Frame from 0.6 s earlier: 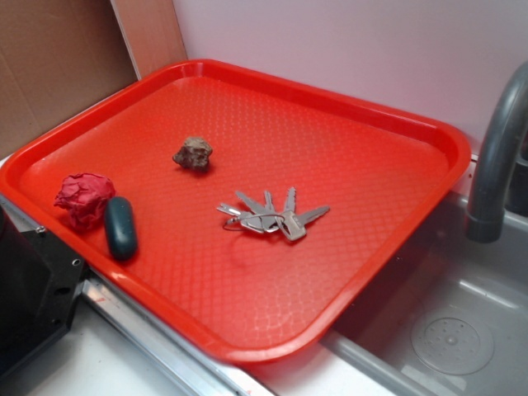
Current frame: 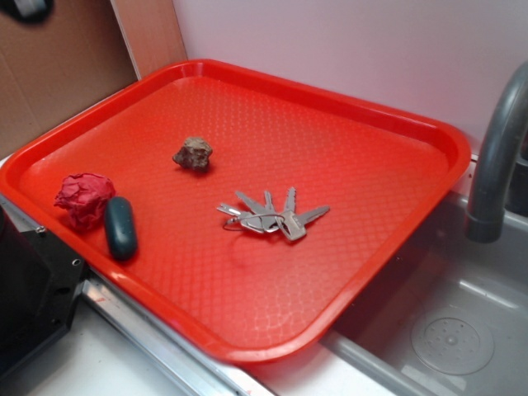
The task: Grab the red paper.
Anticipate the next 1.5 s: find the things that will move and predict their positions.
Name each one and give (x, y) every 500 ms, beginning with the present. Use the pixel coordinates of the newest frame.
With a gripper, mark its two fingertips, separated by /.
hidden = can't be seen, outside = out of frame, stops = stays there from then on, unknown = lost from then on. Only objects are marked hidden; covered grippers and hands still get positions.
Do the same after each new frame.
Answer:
crumpled red paper: (85, 199) (85, 199) (83, 196) (94, 193)
dark green oblong object: (120, 229) (120, 229) (126, 228) (136, 224)
robot's right gripper: outside/(39, 12) (47, 104)/(73, 130) (67, 172)/(91, 202) (91, 199)/(112, 222)

